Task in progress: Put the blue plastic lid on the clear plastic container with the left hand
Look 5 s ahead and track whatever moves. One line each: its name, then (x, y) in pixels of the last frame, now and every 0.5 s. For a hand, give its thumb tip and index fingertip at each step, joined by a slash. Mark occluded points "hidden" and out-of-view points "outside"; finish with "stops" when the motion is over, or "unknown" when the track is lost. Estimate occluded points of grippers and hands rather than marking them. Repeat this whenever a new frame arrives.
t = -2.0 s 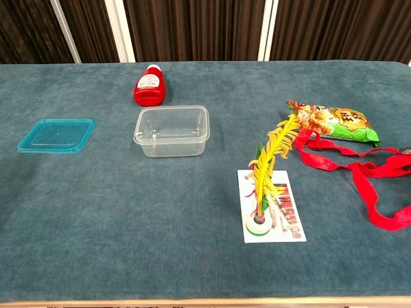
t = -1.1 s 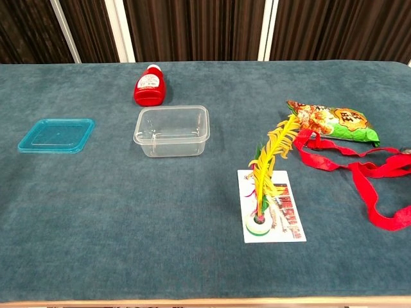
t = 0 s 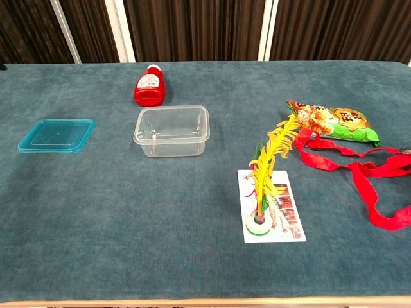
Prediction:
blue plastic lid: (57, 135) (57, 135) (57, 135) (57, 135) (57, 135) (57, 135) (56, 135) (50, 130) (48, 114) (69, 83) (109, 84)
robot hand with orange thumb: outside (24, 141)/(57, 91) (45, 150)/(78, 102) (49, 155)/(74, 111) (51, 155)/(75, 114) (52, 157)/(74, 118) (51, 156)/(72, 118) (45, 150)/(67, 112) (43, 135)/(65, 96) (65, 103)/(83, 62) (110, 105)/(121, 64)

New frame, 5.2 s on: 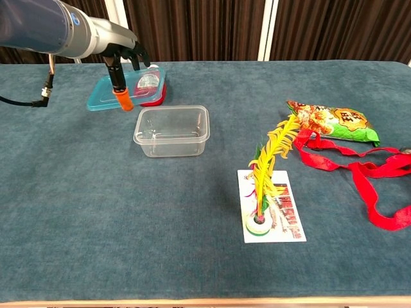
blue plastic lid: (127, 89) (144, 93) (163, 103) (171, 111) (172, 115) (171, 118) (170, 119) (168, 121) (167, 123) stops
robot hand with orange thumb: (129, 109)/(137, 69) (146, 113)/(154, 74) (165, 124)/(172, 84) (175, 132)/(180, 91) (175, 136)/(180, 95) (175, 139)/(180, 98) (173, 141)/(179, 100) (171, 143)/(177, 101) (170, 144)/(177, 103) (169, 144)/(174, 103) (169, 145)/(172, 104)

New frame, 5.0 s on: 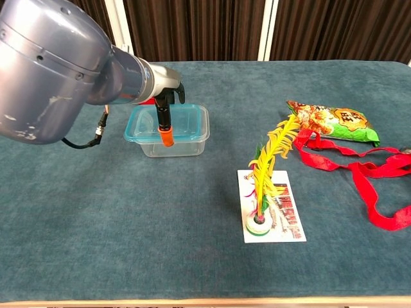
blue plastic lid: (164, 123) (166, 121) (168, 122) stops
robot hand with orange thumb: (169, 145)/(172, 104) (171, 143)/(173, 102) (174, 145)/(176, 103) (176, 146)/(178, 103) (178, 147)/(179, 104) (178, 148)/(178, 105) (176, 148)/(177, 104) (175, 143)/(181, 97) (176, 135)/(185, 90) (187, 99)/(191, 82) (189, 99)/(189, 93)

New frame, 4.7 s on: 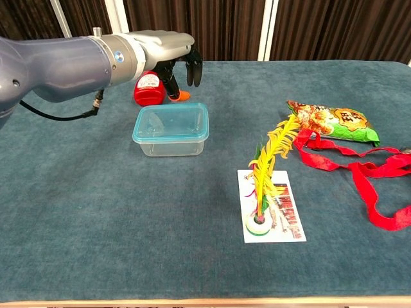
robot hand with orange thumb: (188, 95)/(190, 85) (189, 102)/(188, 99) (192, 103)/(191, 101) (196, 103)/(195, 101) (201, 105)/(199, 103) (199, 108)/(198, 107) (199, 109)/(196, 107) (199, 109)/(195, 108) (199, 110)/(192, 109) (197, 112)/(189, 111) (198, 114)/(189, 113)

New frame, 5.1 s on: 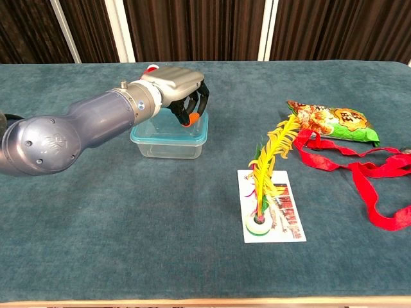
robot hand with orange thumb: (198, 115)/(189, 113) (198, 116)/(189, 114) (198, 116)/(189, 114) (198, 110)/(190, 109) (192, 106)/(184, 105) (171, 116)/(163, 115) (177, 129)/(168, 128) (193, 137)/(184, 135) (197, 139)/(189, 138) (196, 141)/(187, 140) (197, 143)/(187, 142)

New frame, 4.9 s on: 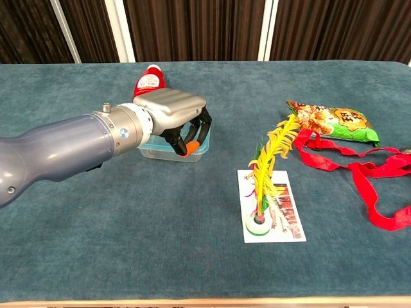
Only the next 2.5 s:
robot hand with orange thumb: (198, 143)/(187, 141) (196, 144)/(184, 143) (192, 140)/(180, 139) (186, 98)/(180, 96) (60, 60)/(55, 19) outside

